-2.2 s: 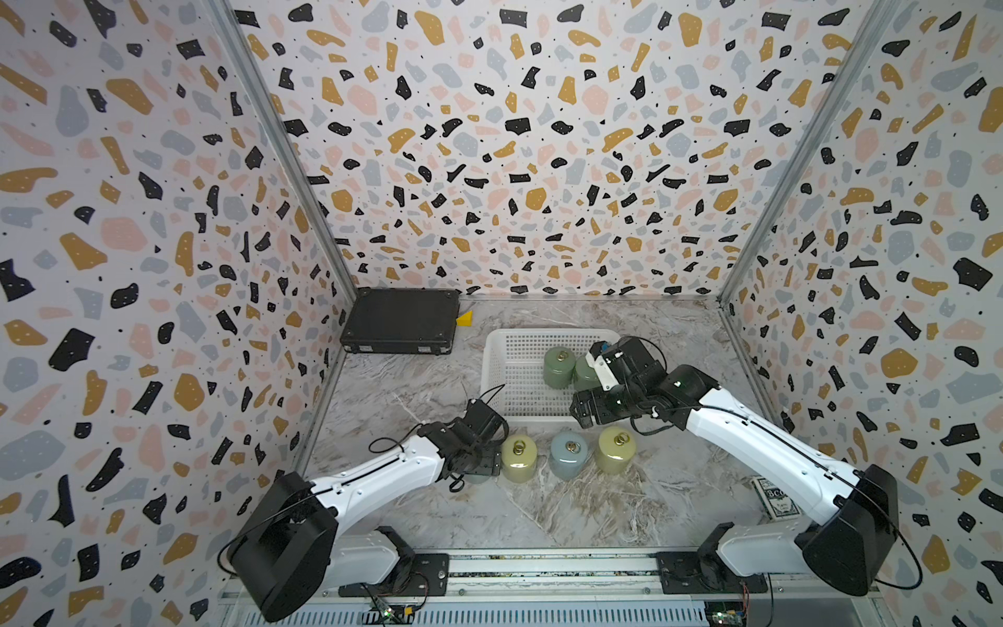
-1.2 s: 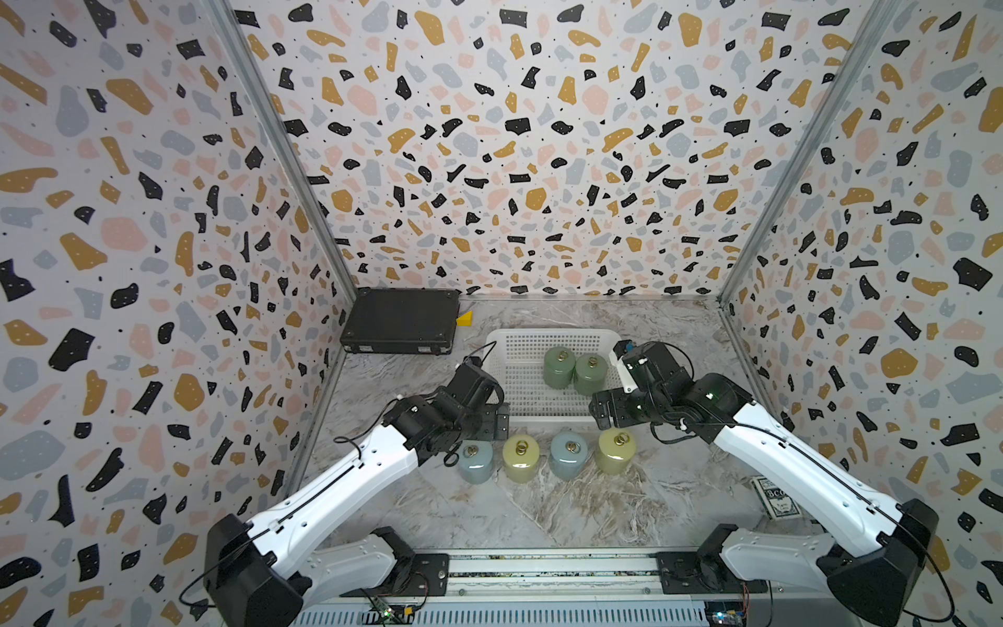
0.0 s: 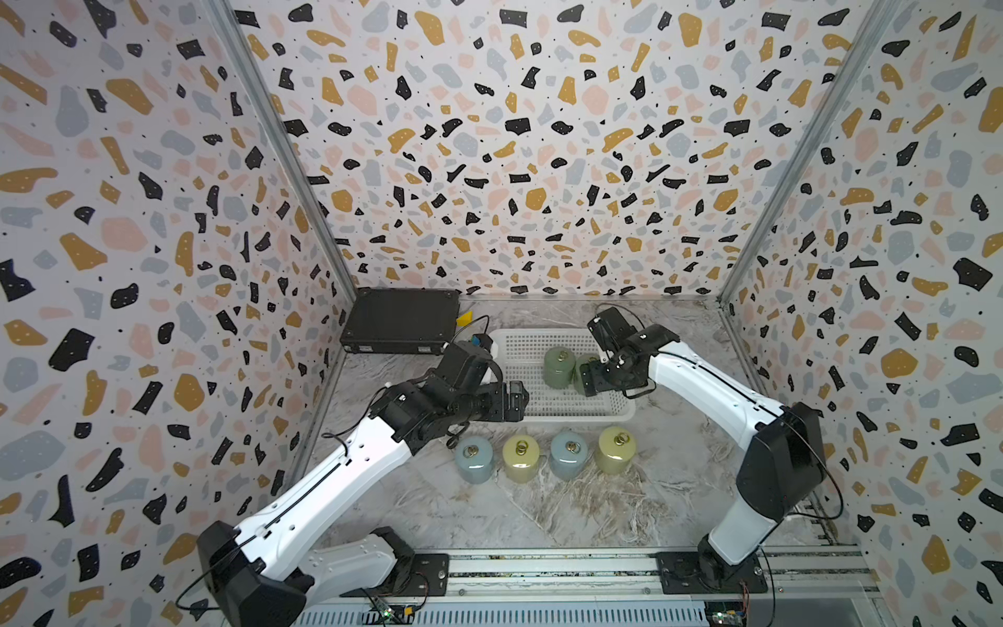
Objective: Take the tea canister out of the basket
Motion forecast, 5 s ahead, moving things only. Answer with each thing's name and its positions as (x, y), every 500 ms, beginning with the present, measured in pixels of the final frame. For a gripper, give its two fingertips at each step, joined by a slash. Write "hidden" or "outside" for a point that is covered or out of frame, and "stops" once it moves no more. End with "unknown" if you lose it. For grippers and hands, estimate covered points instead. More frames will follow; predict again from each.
green tea canister: (589, 373) (589, 374) (589, 373) (591, 373) (599, 364) (633, 386) (654, 421) (655, 443) (654, 449) stops
robot's left gripper: (487, 394)/(528, 395) (490, 396)/(530, 397) (489, 396)/(530, 397) (489, 397)/(530, 398) (495, 398)/(534, 399) (508, 397)/(546, 399) (508, 396)/(545, 398) (502, 399)/(540, 401) stops
robot's right gripper: (588, 386)/(624, 380) (579, 379)/(614, 376) (574, 373)/(607, 371) (576, 373)/(606, 370) (583, 363)/(615, 361) (614, 371)/(649, 370) (641, 422)/(680, 424) (637, 436)/(674, 440) (638, 445)/(674, 449) (636, 448)/(675, 454) (637, 436)/(680, 442)

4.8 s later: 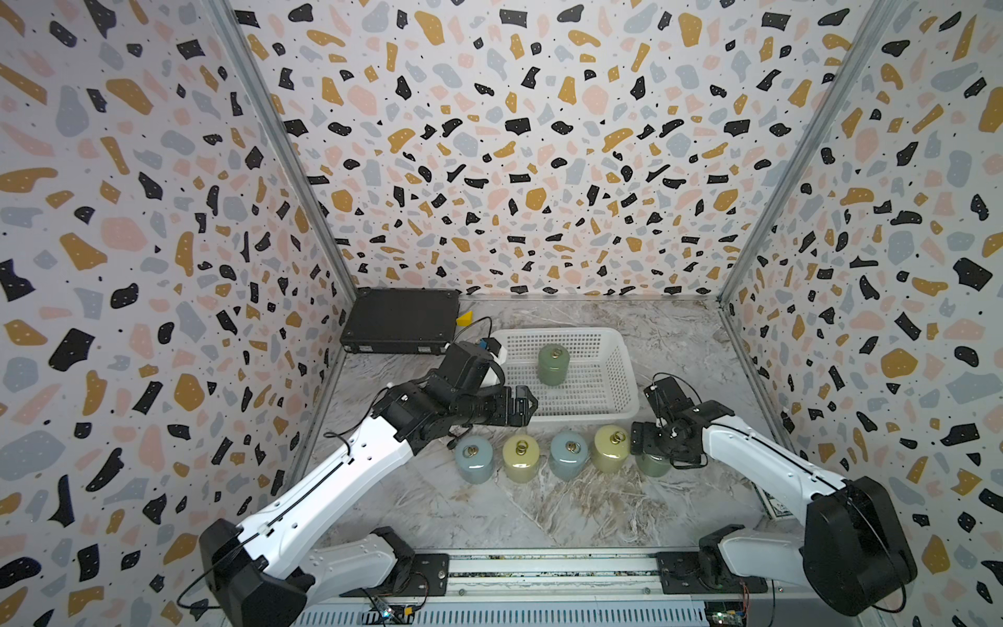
green tea canister: (553, 365) (553, 365) (553, 365) (553, 365) (553, 365) (551, 366) (546, 366) (530, 362) (492, 386) (455, 416) (435, 438)
robot's left gripper: (498, 401)/(537, 402) (508, 381)/(547, 385) (531, 351)/(567, 356) (540, 346)/(573, 352) (540, 355)/(572, 362) (542, 355)/(569, 362) (537, 359)/(565, 365) (518, 346)/(549, 351) (465, 378)/(501, 379) (425, 406)/(462, 402) (404, 448)/(439, 436)
robot's right gripper: (635, 445)/(677, 452) (639, 417)/(682, 422) (634, 410)/(676, 414) (632, 402)/(674, 405) (628, 403)/(670, 406) (612, 397)/(648, 399) (603, 391)/(635, 392) (589, 391)/(618, 390) (552, 403)/(580, 395) (529, 415)/(556, 403) (526, 414)/(553, 402)

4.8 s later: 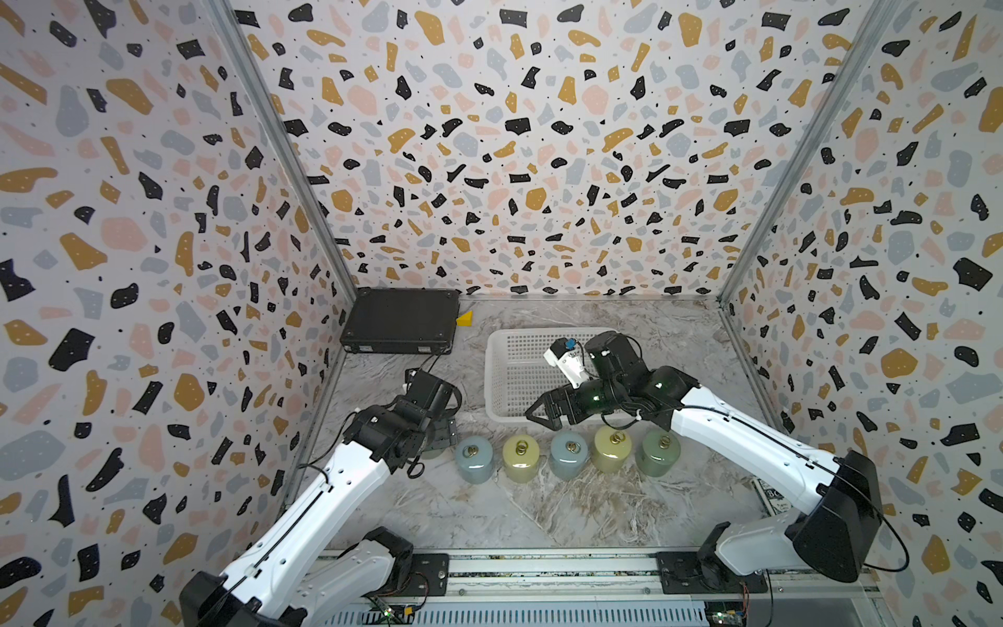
green tea canister: (436, 434) (434, 445) (434, 451) (433, 455) stops
robot's left gripper: (410, 432)/(448, 423) (407, 453)/(441, 438) (413, 446)/(445, 432) (414, 454)/(445, 439) (413, 460)/(446, 443) (408, 451)/(447, 432) (410, 390)/(453, 379) (401, 381)/(443, 371) (369, 409)/(408, 395) (376, 392)/(414, 382) (387, 394)/(426, 389)
robot's right gripper: (526, 415)/(553, 402) (527, 416)/(554, 403) (530, 416)/(558, 404) (530, 416)/(559, 403) (530, 416)/(559, 403) (535, 413)/(566, 401) (583, 386)/(626, 378) (655, 369)/(702, 368) (692, 400)/(734, 402) (673, 390)/(714, 394) (665, 390)/(706, 392)

